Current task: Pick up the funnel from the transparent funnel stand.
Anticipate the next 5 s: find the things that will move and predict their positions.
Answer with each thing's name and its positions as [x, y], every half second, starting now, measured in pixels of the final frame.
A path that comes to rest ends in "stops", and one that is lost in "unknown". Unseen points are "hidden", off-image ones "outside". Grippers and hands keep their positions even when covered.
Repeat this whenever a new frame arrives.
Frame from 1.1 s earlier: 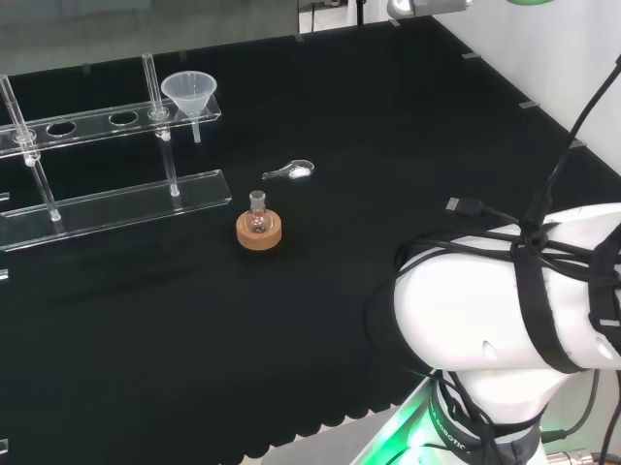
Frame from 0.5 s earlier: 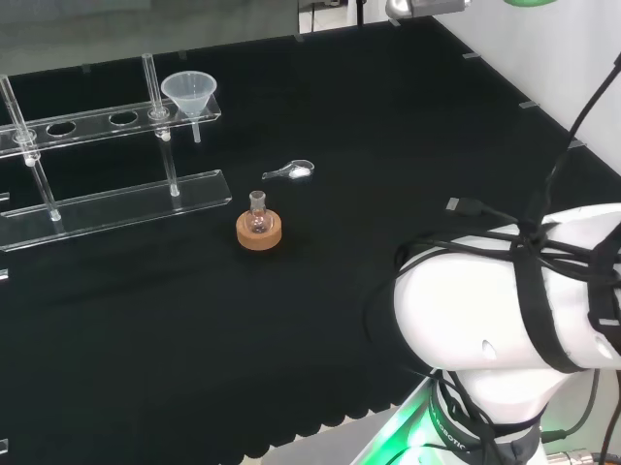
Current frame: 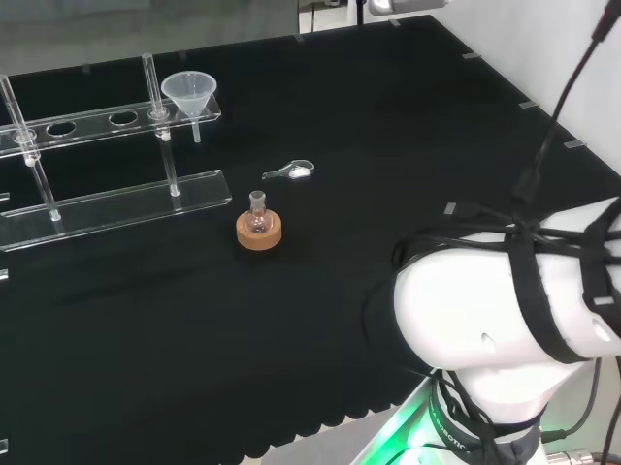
robot's hand: outside outside outside [208, 14] [185, 38] [173, 62] [175, 78] [177, 83] [175, 85] [177, 94] [192, 99]

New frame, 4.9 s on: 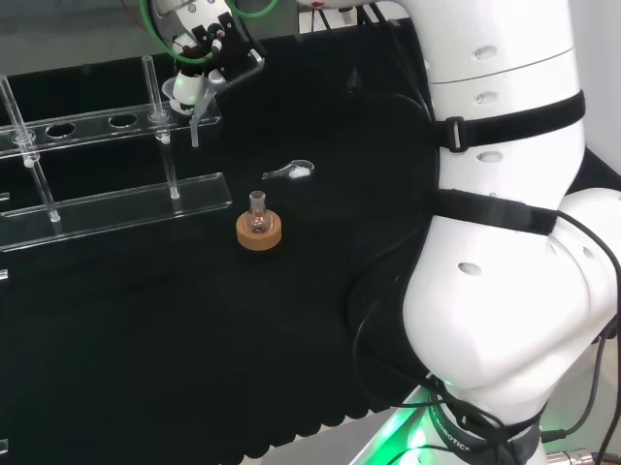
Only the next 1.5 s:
translucent plastic funnel: [190, 99] [190, 89] [193, 61] [195, 32]
robot's hand: [190, 98] [196, 91] [193, 56] [204, 34]

